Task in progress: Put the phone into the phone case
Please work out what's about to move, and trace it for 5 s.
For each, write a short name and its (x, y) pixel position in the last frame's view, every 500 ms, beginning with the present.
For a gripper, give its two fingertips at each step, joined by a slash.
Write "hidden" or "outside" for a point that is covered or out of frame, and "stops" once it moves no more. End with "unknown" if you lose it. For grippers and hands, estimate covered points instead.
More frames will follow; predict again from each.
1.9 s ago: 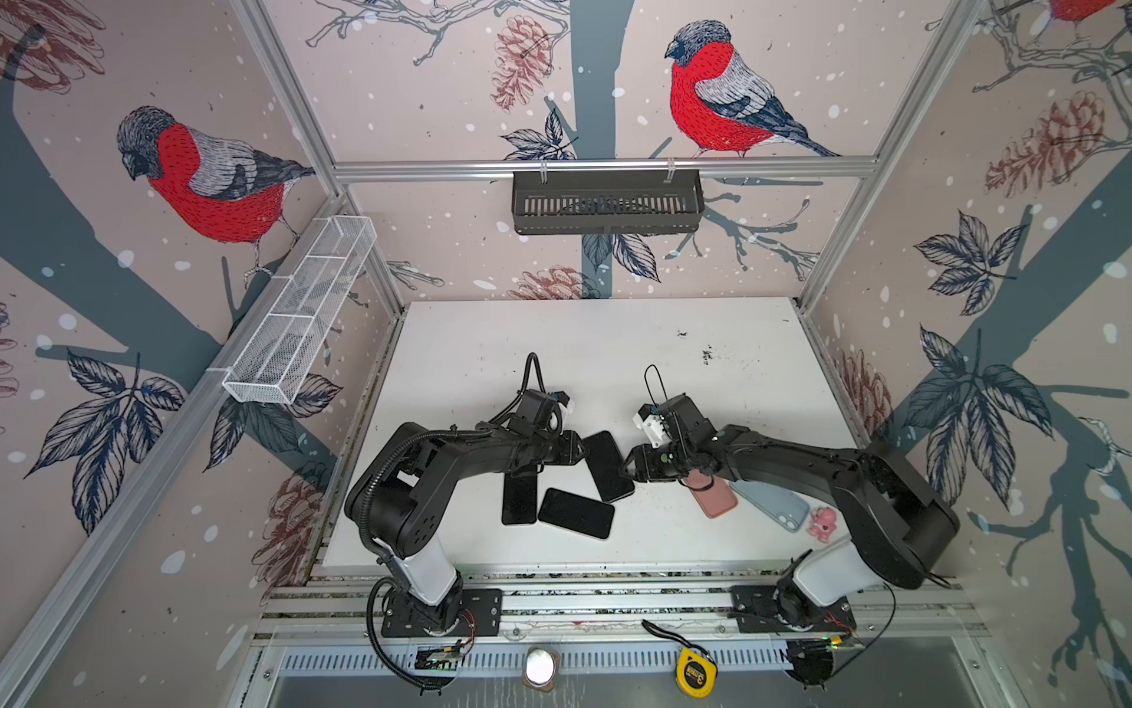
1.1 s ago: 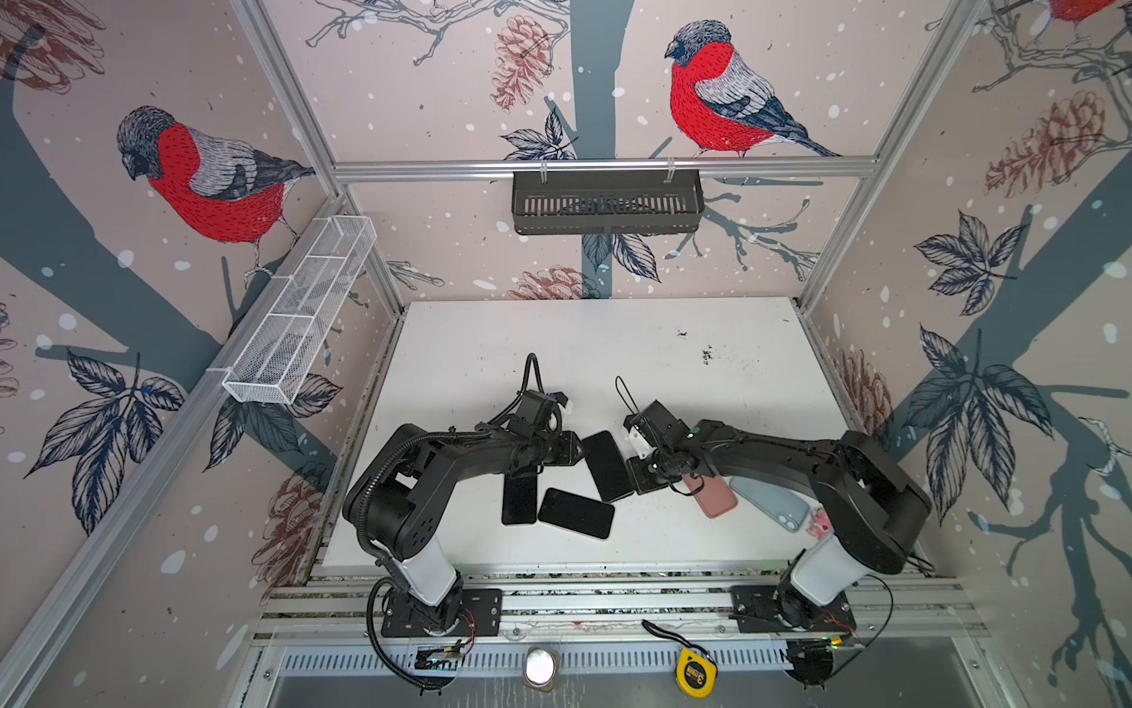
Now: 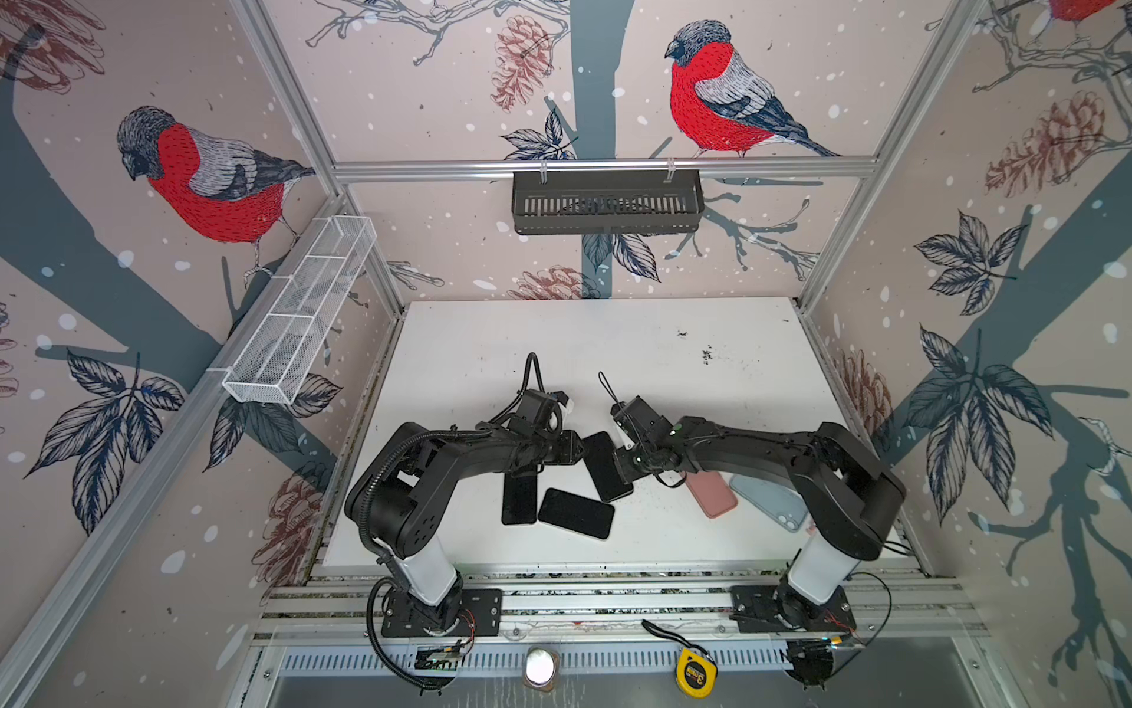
black phone: (607, 464) (607, 464) (607, 464) (607, 464) (607, 464) (608, 464) (611, 465) (615, 465) (617, 425) (616, 382) (612, 373)
robot's left gripper: (578, 452)/(588, 452) (579, 452)/(588, 452) (579, 452)/(588, 452) (580, 452)/(589, 452) (580, 452)/(589, 452) (580, 452)/(589, 452) (570, 455)/(580, 455) (566, 456)/(576, 455) (565, 459)/(575, 458) stops
robot's right gripper: (624, 472)/(625, 471) (631, 478)/(635, 477) (636, 486)/(640, 484) (629, 485)/(633, 484) (630, 487)/(633, 485) (628, 488)/(632, 485) (604, 491)/(641, 470) (606, 487)/(641, 467) (612, 450)/(640, 440) (599, 384)/(626, 384) (625, 394)/(664, 394)

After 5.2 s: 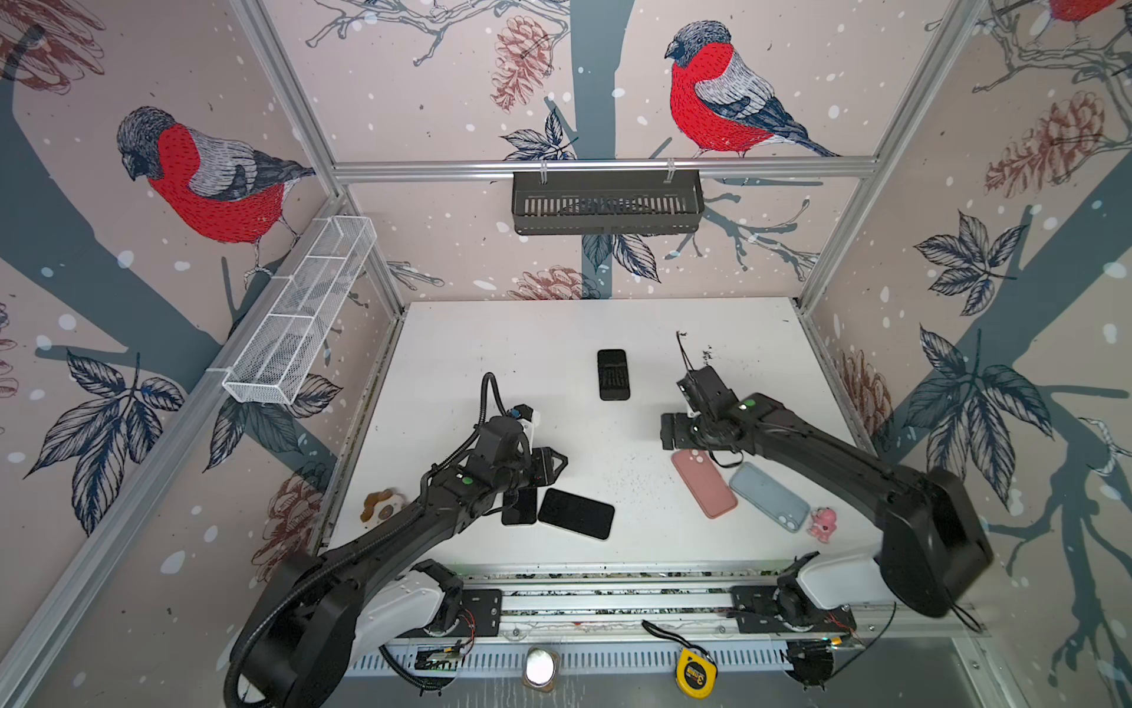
black phone: (575, 513) (575, 513) (575, 513) (575, 513) (575, 513) (575, 513) (575, 513) (575, 513) (578, 513) (608, 471) (632, 446)
pink phone case: (704, 480) (704, 480) (697, 480) (669, 483) (669, 483) (652, 476) (635, 469) stops
robot's left gripper: (555, 461)/(568, 459) (567, 438)/(582, 440) (540, 453)/(559, 458) (526, 447)/(544, 452) (519, 442)/(536, 447) (515, 441)/(532, 445) stops
robot's right gripper: (663, 435)/(703, 436) (698, 457)/(718, 460) (694, 464)/(706, 464) (657, 457)/(660, 456) (672, 468)/(682, 466) (642, 459)/(643, 459) (591, 516)/(616, 477) (581, 548)/(599, 504) (573, 533)/(588, 500) (605, 472)/(627, 456) (611, 457)/(616, 456)

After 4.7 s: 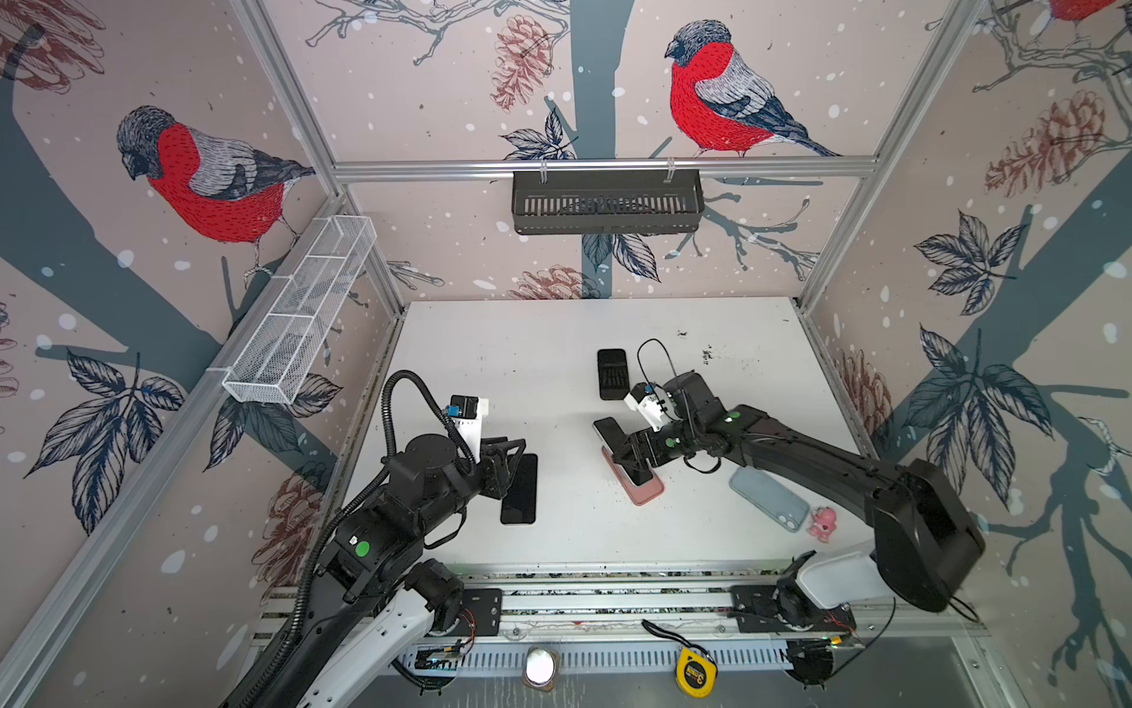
black phone: (623, 450) (638, 443) (653, 437) (657, 443) (645, 463) (635, 466) stops
robot's left gripper: (508, 439)/(524, 442) (508, 439)/(524, 442) (507, 439)/(524, 442) (508, 439)/(524, 442) (508, 439)/(523, 442) (506, 439)/(521, 442) (506, 439)/(520, 442) (533, 448)/(548, 449) (590, 492)/(602, 482) (602, 501)/(611, 487) (613, 498)/(622, 484)
robot's right gripper: (614, 459)/(633, 451) (612, 449)/(612, 450) (627, 431)/(650, 436) (651, 436)/(676, 455) (632, 455)/(657, 475) (617, 455)/(647, 479) (614, 427)/(652, 450) (661, 424)/(682, 436) (651, 426)/(667, 437) stops

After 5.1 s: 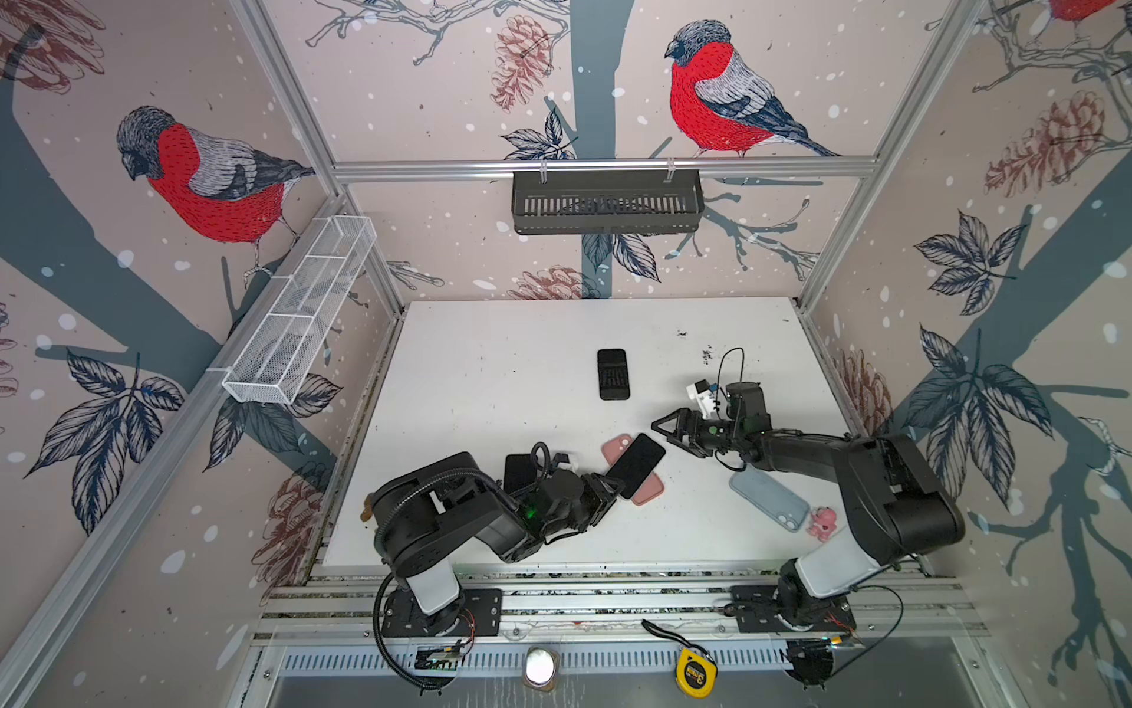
black phone: (633, 466) (633, 466) (641, 432) (627, 407) (618, 417) (623, 426) (627, 428) (626, 429) (624, 430) (629, 426) (679, 389)
robot's left gripper: (614, 498)/(623, 485) (620, 493)/(622, 489) (629, 470)/(630, 468) (610, 421)/(612, 420) (589, 433)/(591, 433) (592, 442)/(594, 442) (595, 442)/(596, 442) (592, 441)/(593, 441) (590, 443)/(591, 443) (583, 437)/(589, 438) (563, 436)/(579, 438)
robot's right gripper: (653, 426)/(667, 438) (654, 428)/(667, 439) (658, 426)/(672, 435) (667, 421)/(685, 425) (656, 424)/(661, 423) (651, 420)/(651, 418) (653, 426)/(650, 425) (655, 423)/(650, 425) (653, 421)/(650, 423) (656, 421)/(655, 422) (702, 377)/(703, 377)

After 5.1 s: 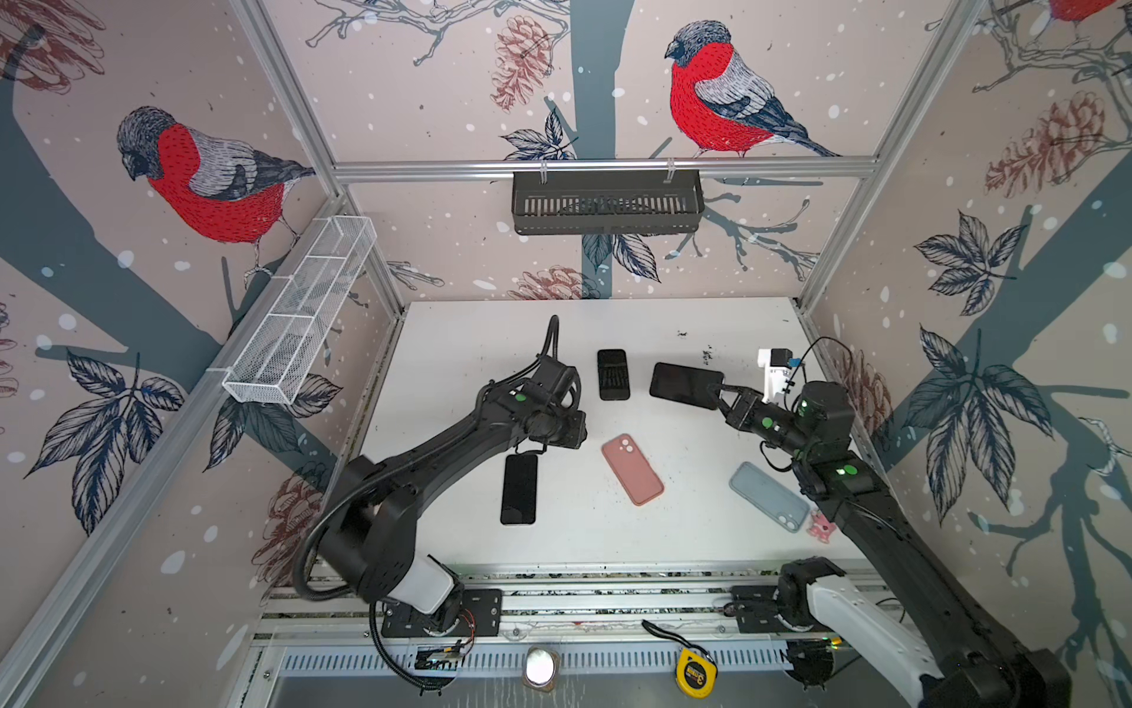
black phone: (686, 384) (696, 418) (687, 426) (665, 437) (640, 452) (632, 476) (637, 472) stops
pink phone case: (631, 467) (631, 467) (629, 468) (622, 472) (618, 491) (618, 491) (621, 482) (620, 478) (617, 479) (631, 472) (633, 467)
robot's left gripper: (571, 433)/(586, 436) (603, 434)/(614, 439) (610, 443)/(613, 444) (585, 469)/(585, 469) (577, 478)/(593, 476) (577, 482)/(590, 478) (580, 486)/(593, 482) (583, 465)/(596, 463) (585, 447)/(598, 445) (596, 475)/(608, 473) (602, 481)/(614, 479)
robot's right gripper: (708, 386)/(710, 386) (718, 416)/(721, 417) (715, 420)/(717, 421) (680, 435)/(682, 436) (658, 446)/(660, 447) (650, 472)/(652, 472) (658, 469)/(660, 471) stops

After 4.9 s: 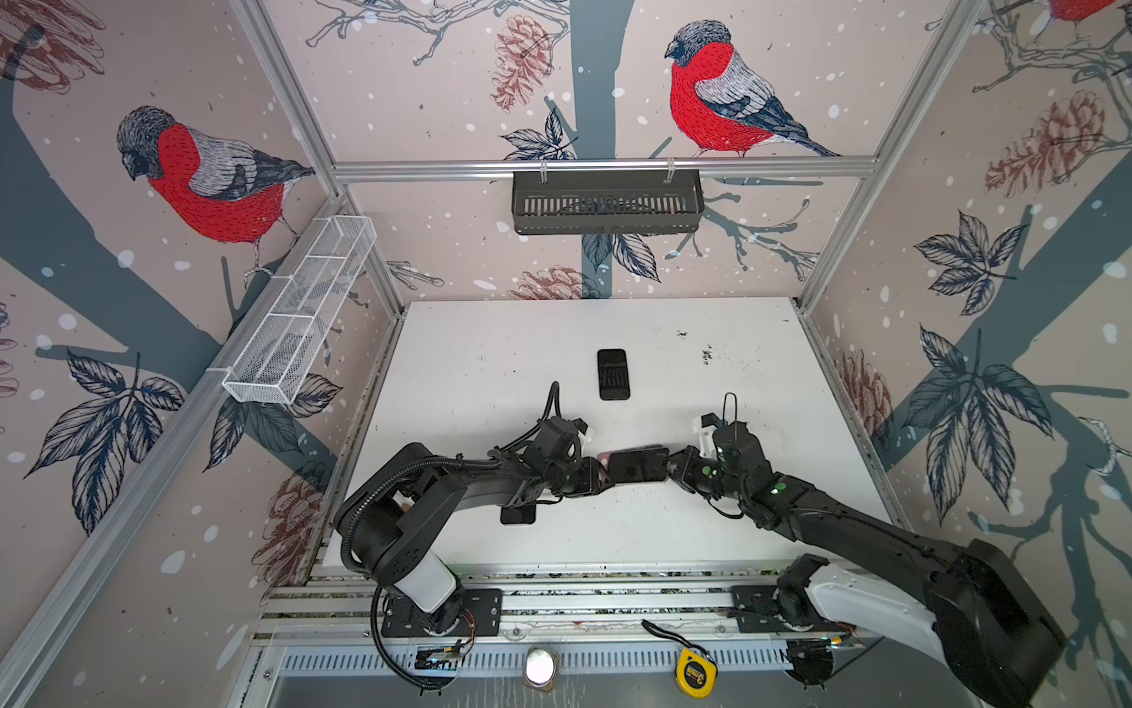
black phone: (639, 464) (631, 471) (626, 472) (623, 474) (628, 483) (635, 484) (638, 483) (639, 483) (633, 481) (621, 483) (621, 483)
pink phone case: (633, 466) (631, 473) (627, 476) (624, 478) (628, 485) (635, 485) (638, 485) (639, 485) (633, 483) (621, 485) (621, 485)
robot's right gripper: (657, 463)/(659, 465) (652, 470)/(654, 472) (645, 472)/(647, 473) (645, 474)/(647, 475) (646, 485)/(658, 492) (652, 476)/(673, 482) (662, 479)/(677, 482) (668, 489)/(675, 490) (662, 489)/(668, 489) (647, 489)/(652, 490) (652, 489)/(660, 489)

